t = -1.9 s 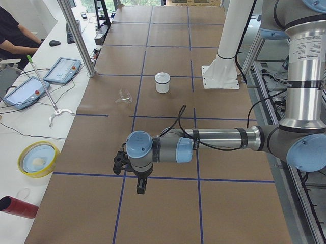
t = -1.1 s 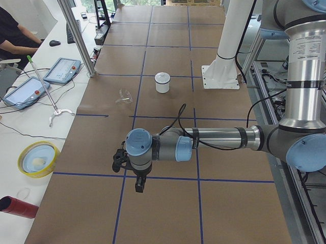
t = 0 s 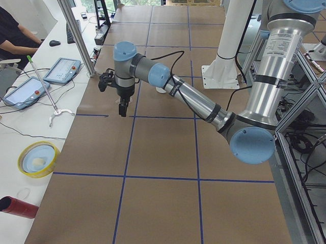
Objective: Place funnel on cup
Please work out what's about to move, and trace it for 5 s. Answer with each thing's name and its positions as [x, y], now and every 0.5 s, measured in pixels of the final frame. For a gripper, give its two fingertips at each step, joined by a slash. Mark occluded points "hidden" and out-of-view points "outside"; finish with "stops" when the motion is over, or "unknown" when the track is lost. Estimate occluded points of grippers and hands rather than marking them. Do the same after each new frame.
robot's left gripper: [122, 123]/[126, 108] [136, 87]/[139, 75] [150, 78]/[152, 68] [156, 78]/[158, 68] [157, 77]/[159, 68] [160, 79]/[162, 71] [160, 78]/[162, 72] [160, 78]/[162, 72] [161, 77]/[162, 73] [162, 74]/[163, 71] [163, 73]/[164, 70]

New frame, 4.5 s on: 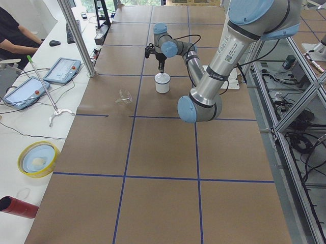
white round lid: [162, 77] [162, 77] [162, 77] [162, 77] [162, 77] [162, 77] [162, 78] [159, 81] [156, 83] [153, 87] [153, 96]
robot's left gripper: [162, 74]/[163, 72] [163, 73]/[164, 70] [162, 75]/[164, 69] [161, 77]/[163, 72] [162, 77]/[163, 72] [163, 78]/[164, 73] [163, 76]/[164, 73] [161, 70]/[162, 67] [155, 78]/[156, 74] [155, 93]/[156, 89] [155, 102]/[156, 99]

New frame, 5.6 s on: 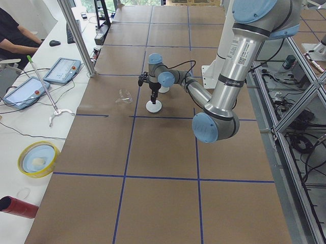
clear funnel: [124, 98] [124, 98] [124, 98] [124, 98] [124, 98] [123, 96] [120, 91] [121, 84] [134, 75] [150, 67] [156, 69]
robot's left gripper: [154, 104]/[156, 98] [147, 97]/[148, 87] [140, 91]/[136, 81] [131, 93]/[123, 83] [127, 95]/[119, 86] [123, 93]/[120, 89] [116, 84]/[116, 84] [119, 74]/[119, 73] [133, 67]/[133, 66] [149, 61]/[149, 61] [162, 64]/[162, 64]

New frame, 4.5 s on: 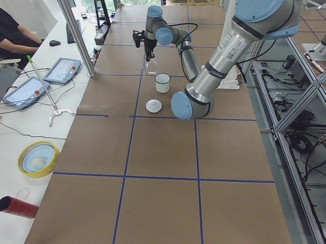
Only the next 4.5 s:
clear funnel: [149, 67] [155, 69] [161, 71] [164, 73] [163, 75] [163, 77] stops
robot's left gripper: [148, 61]/[147, 61] [162, 63]/[161, 63] [164, 67]/[164, 67] [164, 69]/[163, 65] [163, 68]/[162, 59] [142, 75]/[144, 65] [117, 104]/[124, 93] [109, 149]/[118, 135] [126, 183]/[134, 165] [134, 189]/[140, 170]

